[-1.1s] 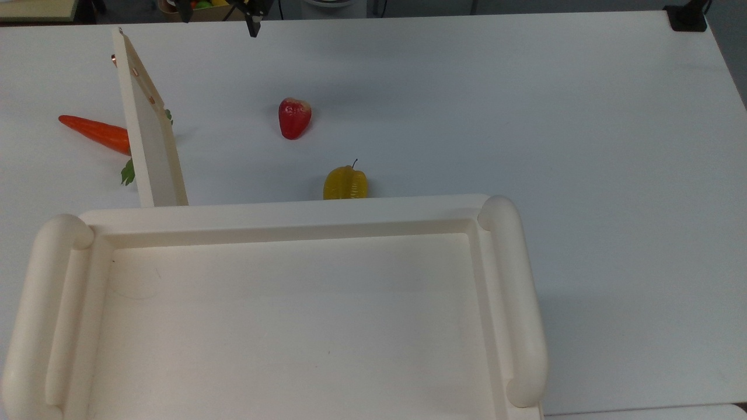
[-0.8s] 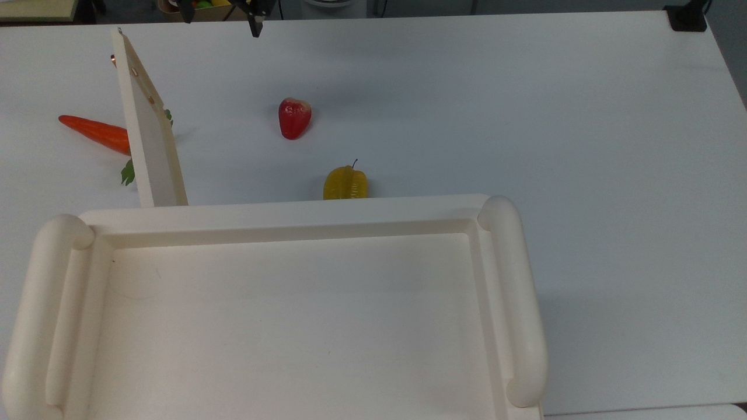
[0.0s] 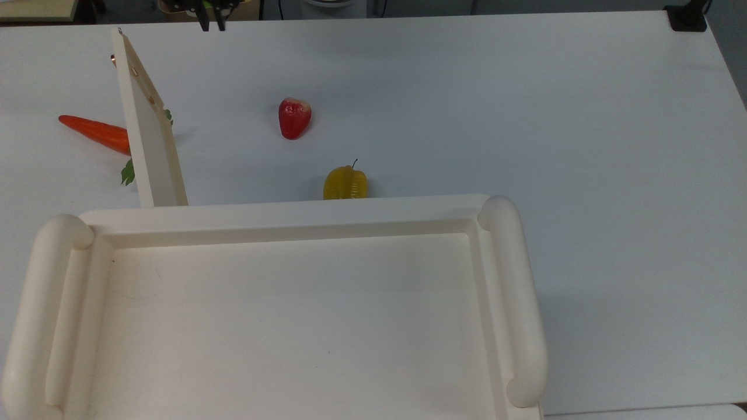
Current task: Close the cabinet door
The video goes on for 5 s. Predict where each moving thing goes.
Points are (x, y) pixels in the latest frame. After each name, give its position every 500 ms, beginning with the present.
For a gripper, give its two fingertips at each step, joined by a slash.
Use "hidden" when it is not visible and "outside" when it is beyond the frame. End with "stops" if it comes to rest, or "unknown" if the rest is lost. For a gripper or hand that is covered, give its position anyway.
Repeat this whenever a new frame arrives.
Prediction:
white cabinet door: (155, 152) (155, 152) (155, 152) (165, 151) (216, 151) (259, 174) (306, 213) hidden hidden hidden hidden
black two-finger gripper: (205, 30)/(222, 29) (141, 38)/(147, 38) (90, 56)/(97, 55) (93, 108)/(101, 107) (175, 123)/(183, 120) (267, 138)/(275, 136) (344, 184)/(351, 181) (361, 209)/(369, 207) (358, 218)/(370, 217) (366, 227)/(380, 226) (372, 234)/(386, 233)

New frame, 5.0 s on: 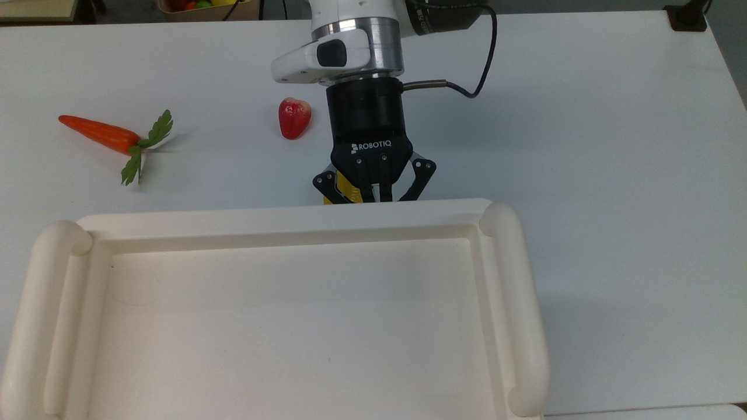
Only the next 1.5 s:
black two-finger gripper: (372, 234)/(386, 233) (370, 222)/(384, 221) (372, 187)/(380, 186) (298, 74)/(320, 75)

